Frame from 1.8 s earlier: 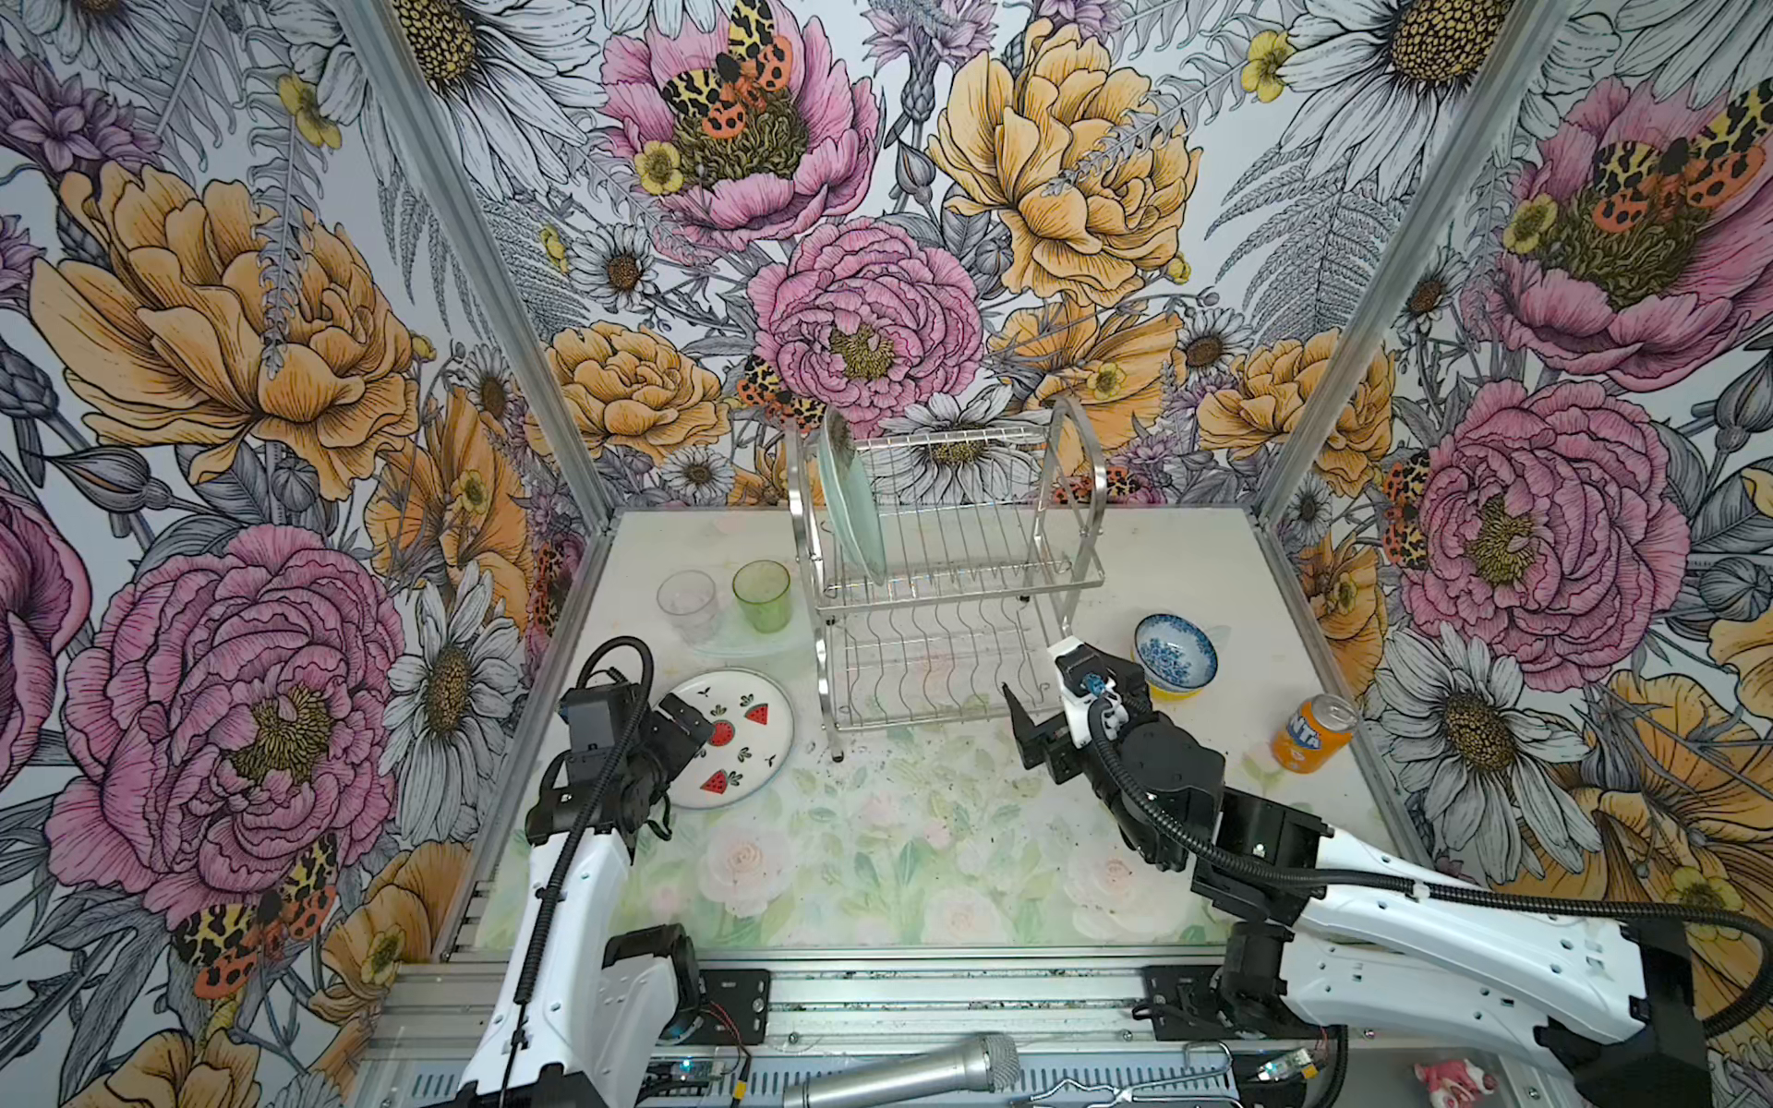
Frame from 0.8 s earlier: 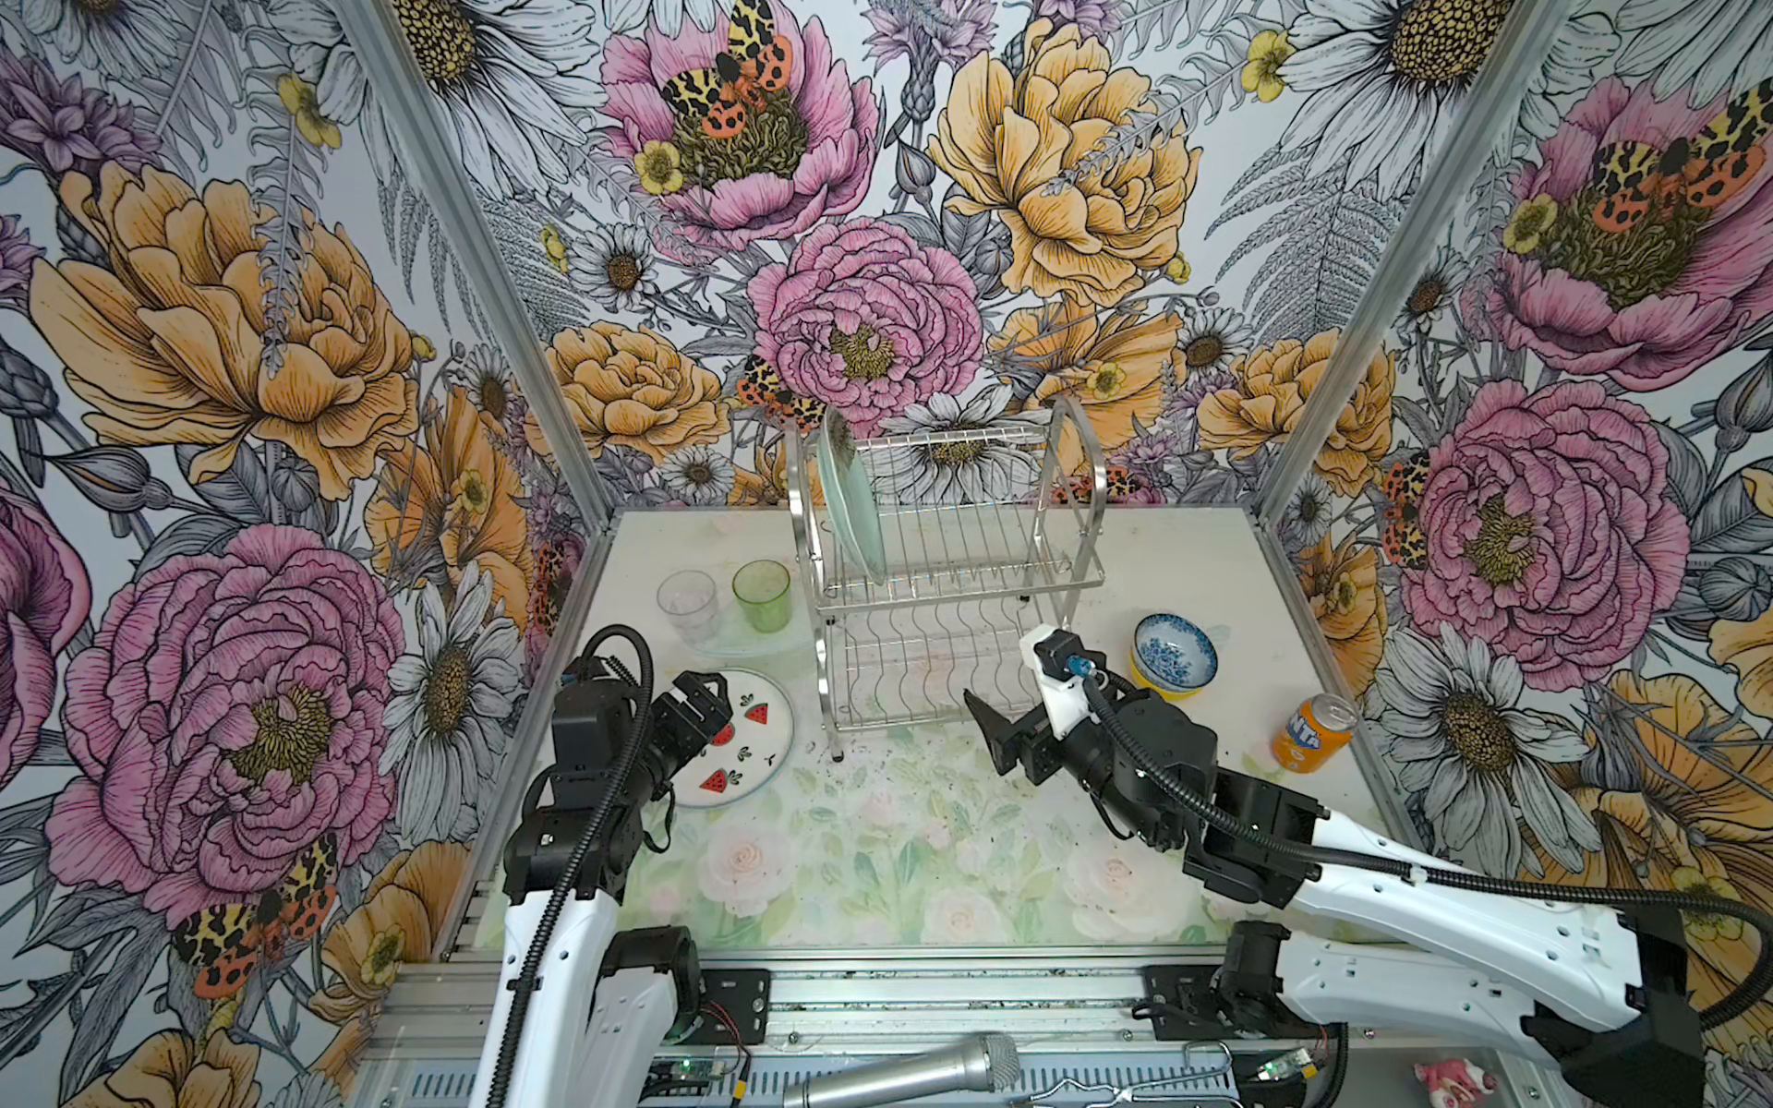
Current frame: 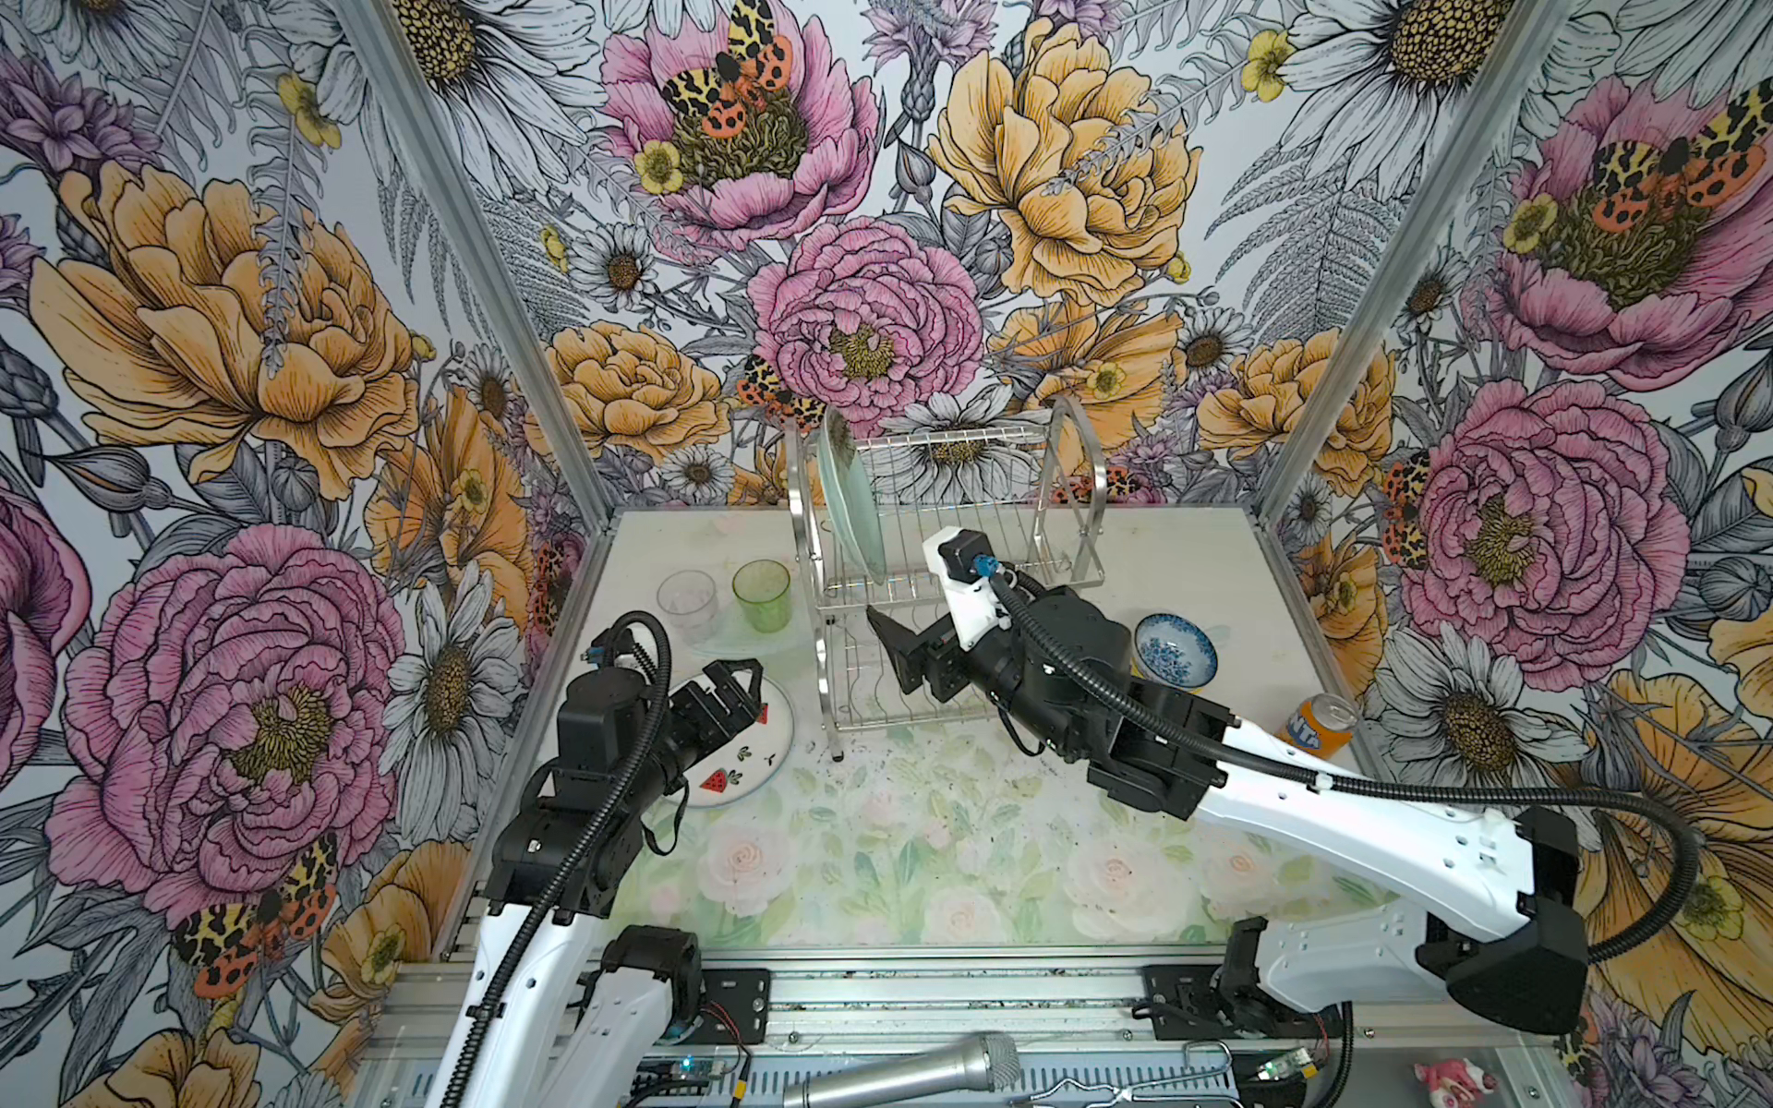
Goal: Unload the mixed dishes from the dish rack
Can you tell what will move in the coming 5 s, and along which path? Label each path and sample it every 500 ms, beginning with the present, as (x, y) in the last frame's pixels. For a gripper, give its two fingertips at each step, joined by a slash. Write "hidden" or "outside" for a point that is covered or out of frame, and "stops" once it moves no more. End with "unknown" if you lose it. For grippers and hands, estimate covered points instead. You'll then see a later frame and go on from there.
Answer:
pale green plate: (851, 496) (851, 496) (851, 496) (849, 494) (853, 491) (862, 490) (871, 486) (875, 485) (871, 483) (888, 468) (931, 452)
two-tier metal dish rack: (945, 573) (945, 573) (945, 573) (945, 573) (946, 573) (947, 573) (950, 571) (952, 566) (955, 565) (981, 560) (1028, 551)
robot's right gripper: (871, 612)/(942, 564) (817, 583)/(889, 537) (830, 547)/(905, 508) (835, 525)/(906, 494) (841, 526)/(901, 504) (846, 524)/(889, 508) (855, 520)/(876, 511) (867, 518)/(880, 512) (867, 515)/(881, 510) (872, 500)/(885, 495) (923, 476)/(936, 473)

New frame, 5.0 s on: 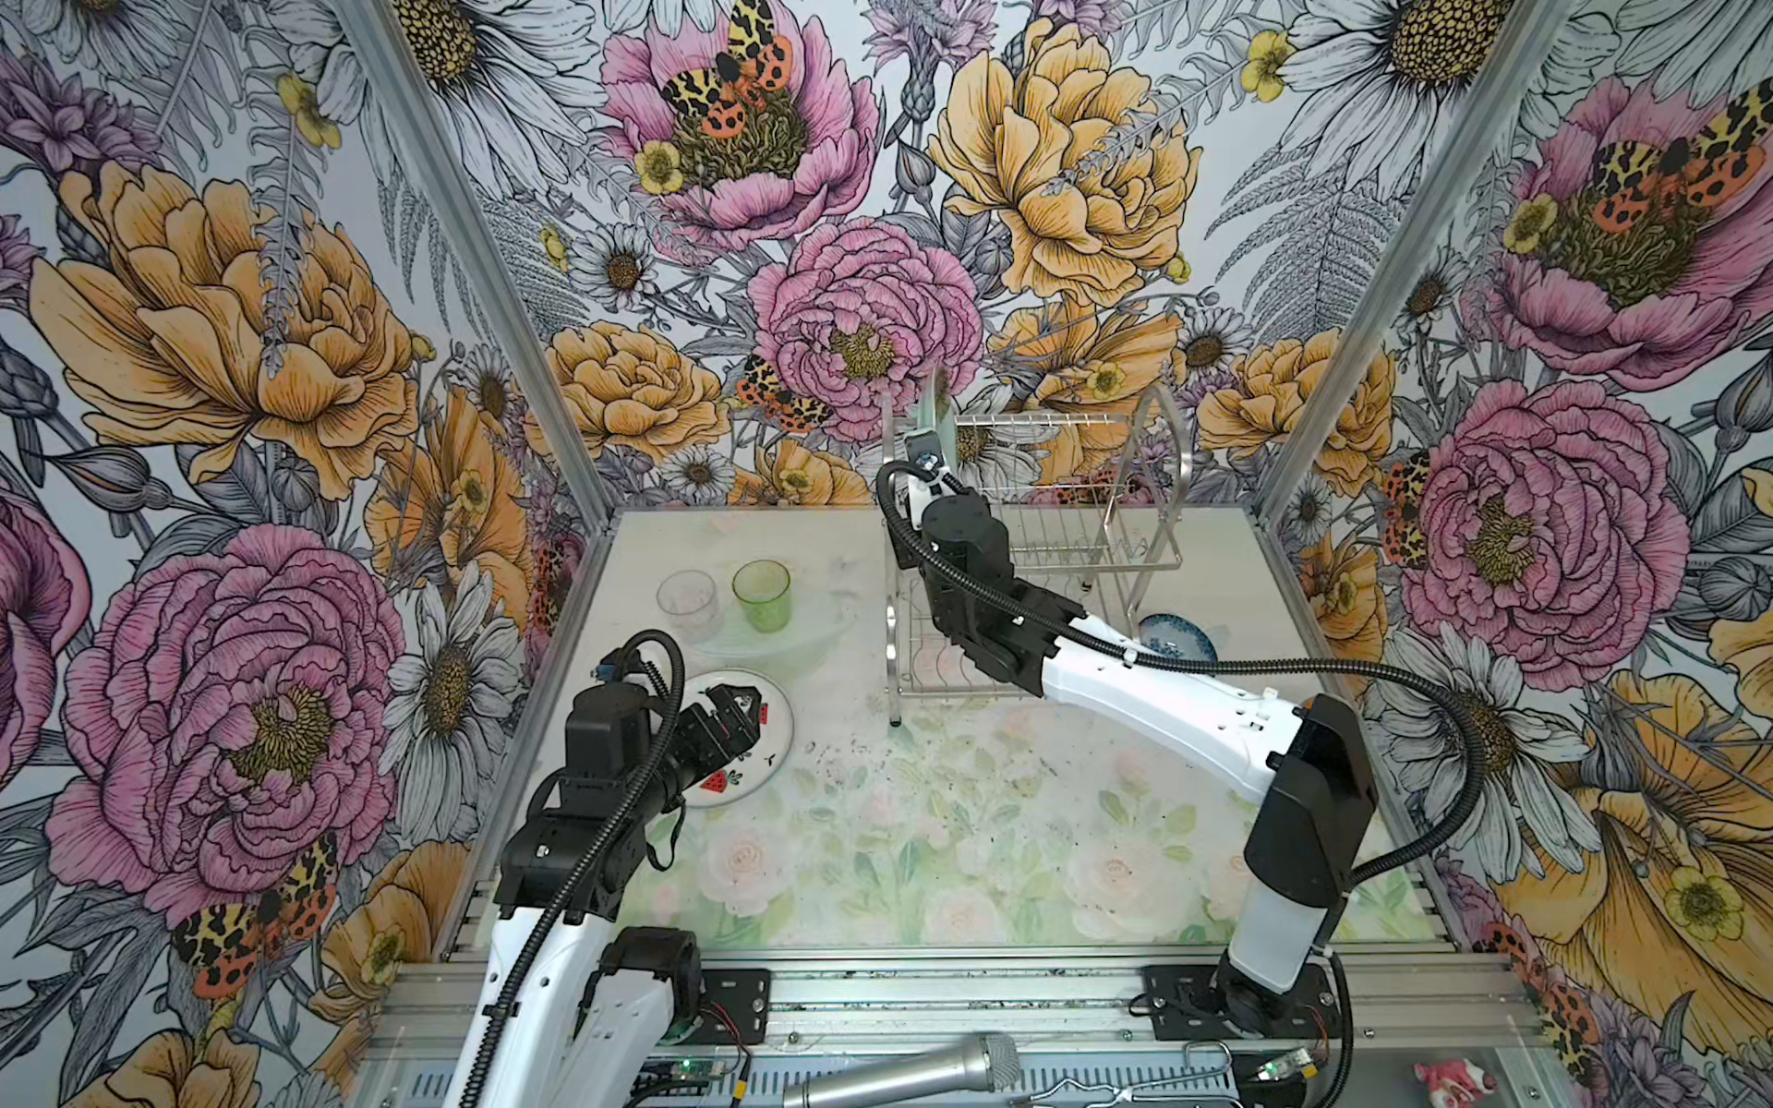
pale green plate: (931, 452) (918, 421) (940, 391) (961, 440) (933, 541) (901, 602) (870, 651) (844, 679) (828, 693) (816, 704) (799, 718)
robot's left gripper: (697, 732)/(757, 694) (699, 732)/(758, 695) (699, 733)/(758, 695) (707, 735)/(763, 696) (708, 736)/(763, 696) (711, 737)/(763, 695) (716, 738)/(764, 696) (722, 742)/(764, 694) (719, 728)/(750, 671) (728, 720)/(754, 659) (739, 712)/(764, 652)
robot's right gripper: (923, 476)/(936, 473) (903, 458)/(916, 452) (929, 435)/(944, 427) (953, 507)/(967, 497) (938, 607)/(950, 593) (915, 671)/(924, 655) (888, 710)/(896, 694) (856, 726)/(864, 713) (842, 736)/(851, 724) (837, 749)/(845, 737) (811, 768)/(818, 755)

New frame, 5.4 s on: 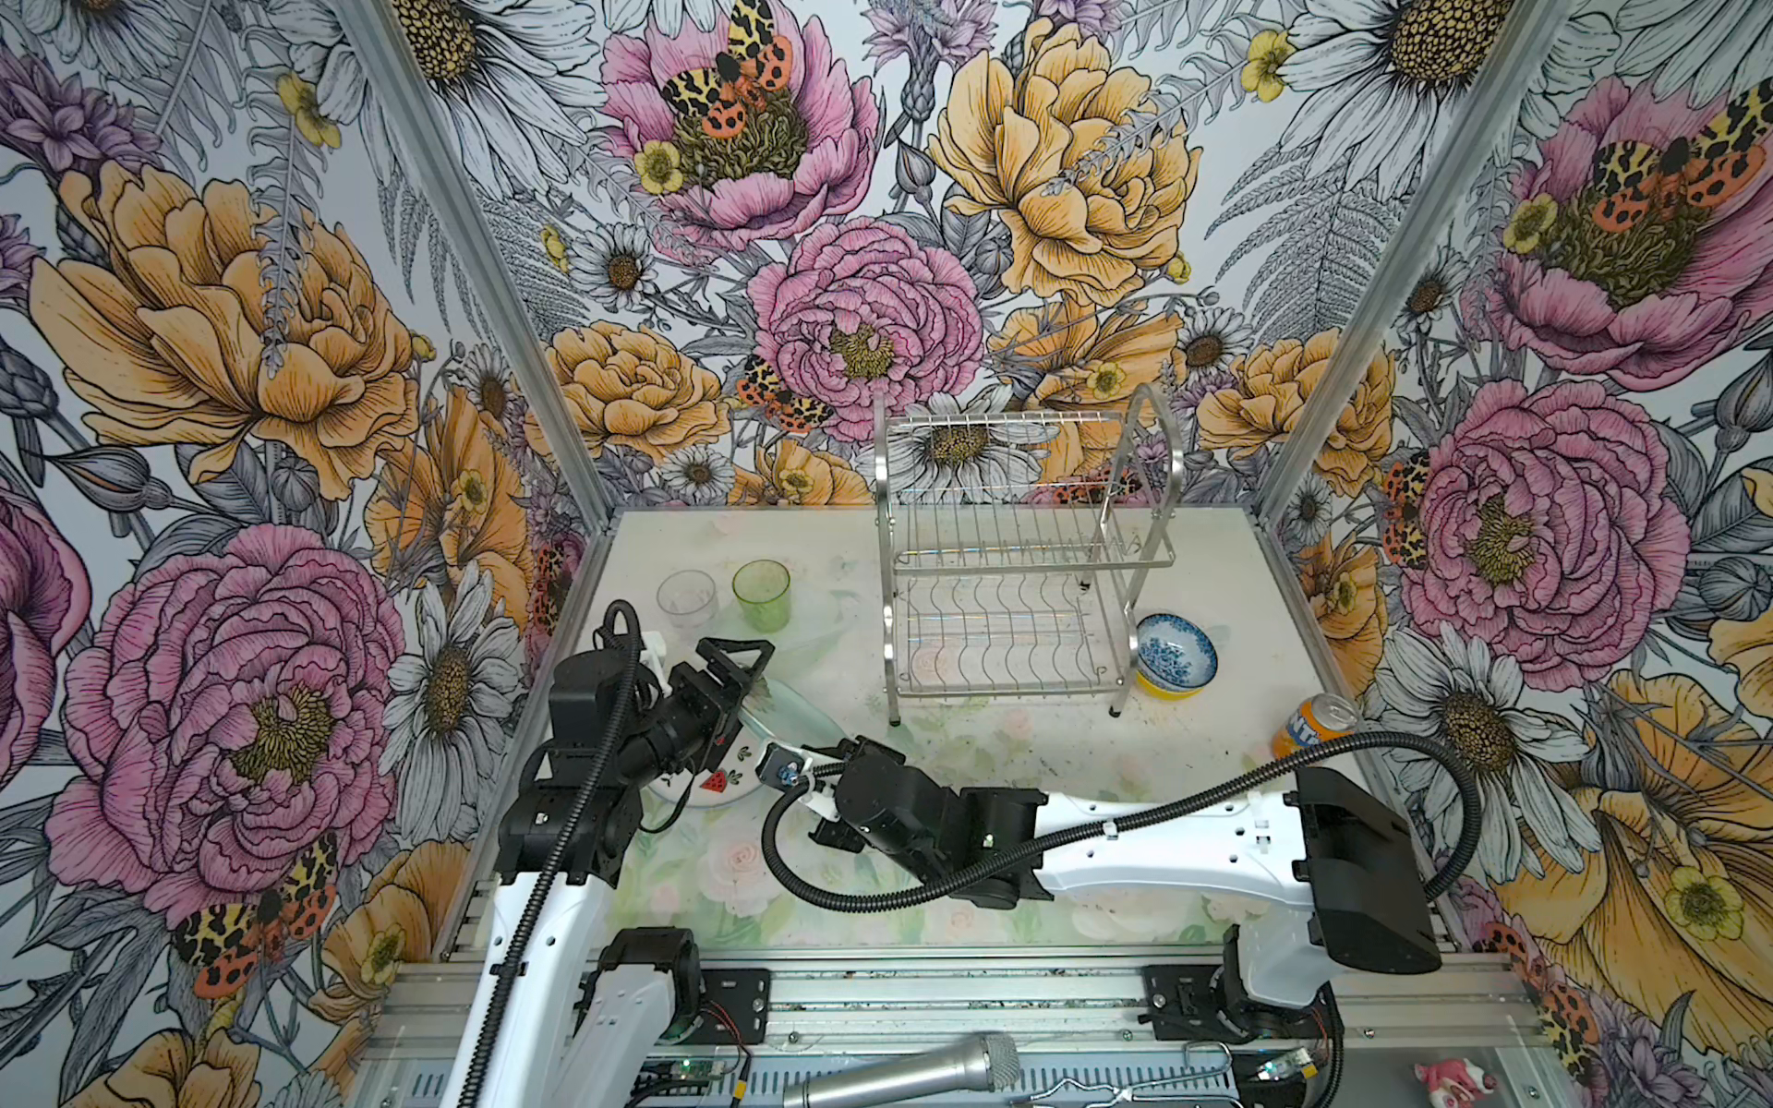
pale green plate: (792, 720) (795, 709) (815, 698) (818, 693) (812, 693) (791, 701) (749, 722) (724, 733) stops
robot's left gripper: (746, 706)/(770, 647) (764, 693)/(782, 649) (778, 696)/(784, 679) (779, 701)/(784, 689) (776, 702)/(780, 692) (763, 708)/(767, 699) (691, 728)/(696, 718) (688, 752)/(693, 742) (676, 775)/(701, 727) (640, 766)/(680, 702) (618, 714)/(670, 664)
robot's right gripper: (799, 762)/(806, 749) (801, 747)/(807, 734) (818, 743)/(822, 730) (792, 757)/(826, 703) (804, 759)/(849, 697) (885, 713)/(950, 655) (1062, 668)/(1147, 643) (1121, 675)/(1209, 661) (1121, 678)/(1210, 664) (1110, 674)/(1199, 662) (1164, 648)/(1252, 662)

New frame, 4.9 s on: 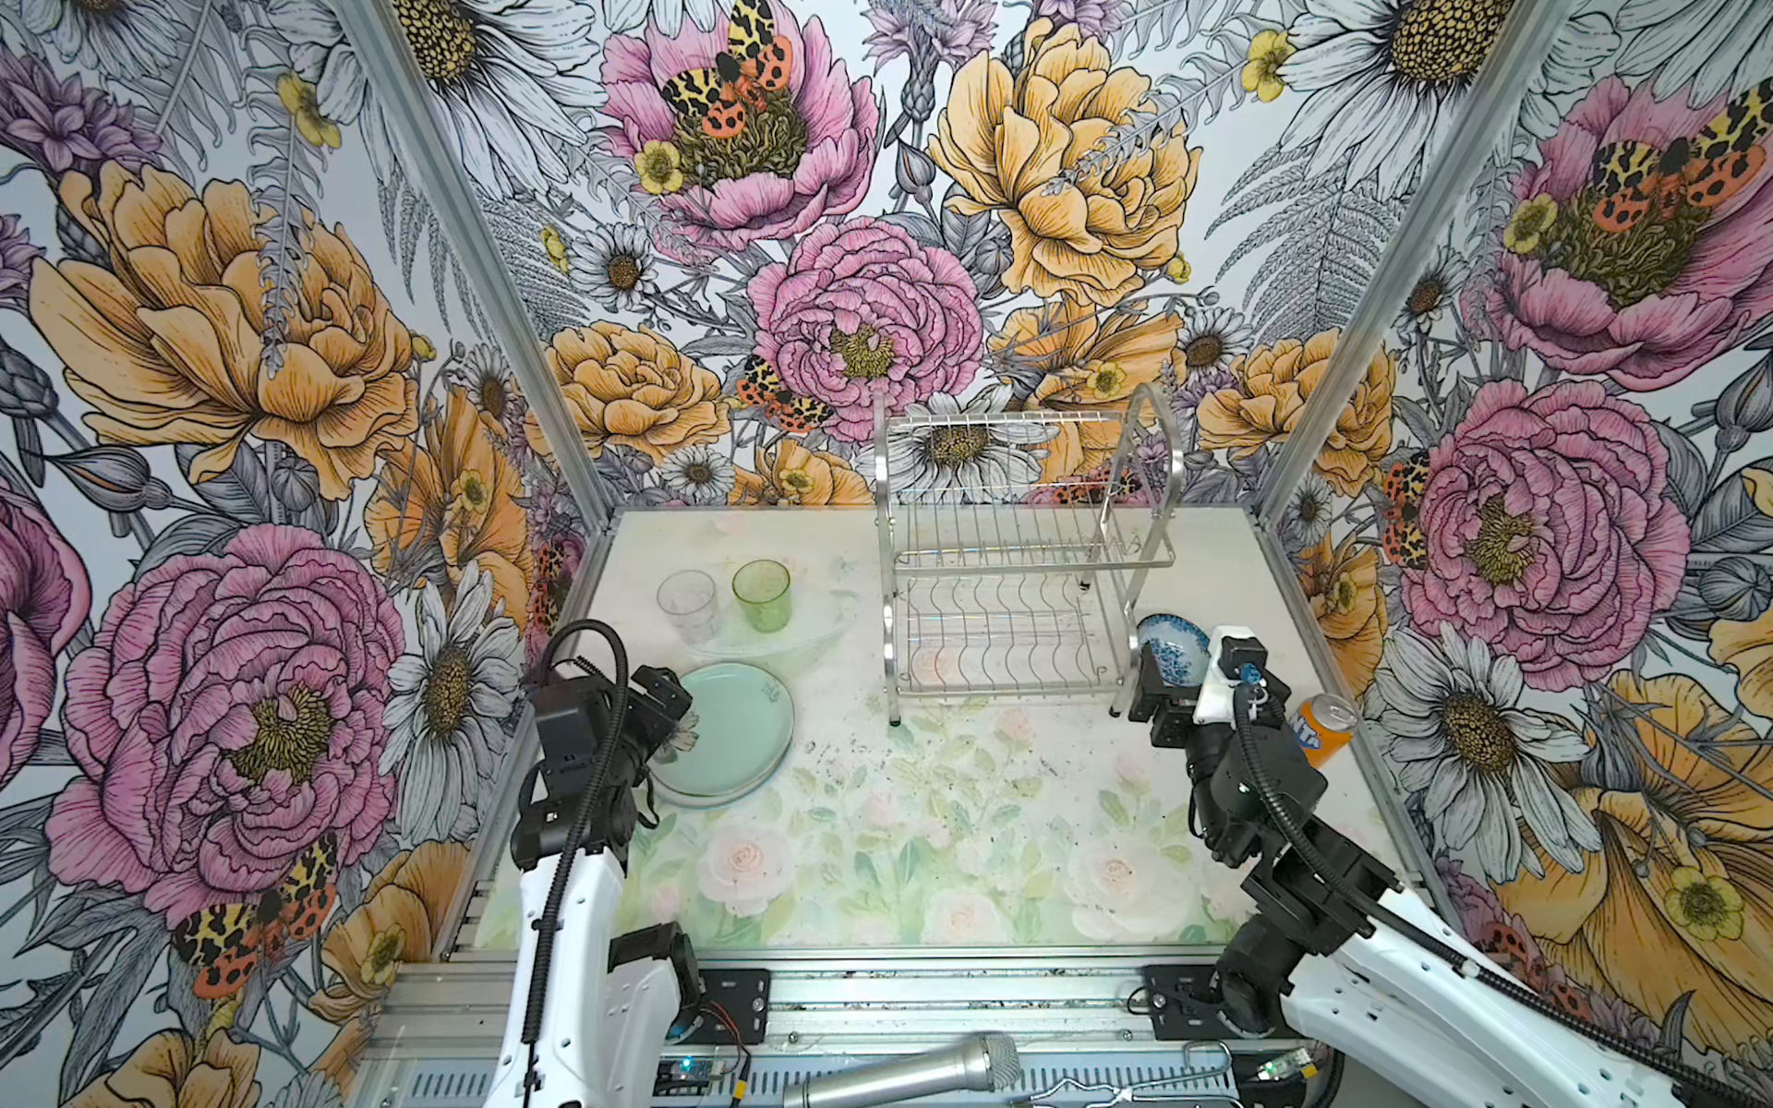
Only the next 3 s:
robot's left gripper: (624, 731)/(671, 674) (592, 725)/(648, 676) (605, 694)/(670, 661) (617, 676)/(686, 652) (632, 667)/(701, 648) stops
robot's right gripper: (1145, 648)/(1233, 653) (1205, 659)/(1288, 689) (1232, 667)/(1311, 704) (1222, 659)/(1295, 694) (1197, 646)/(1270, 670) (1167, 641)/(1239, 654) (1166, 638)/(1238, 651)

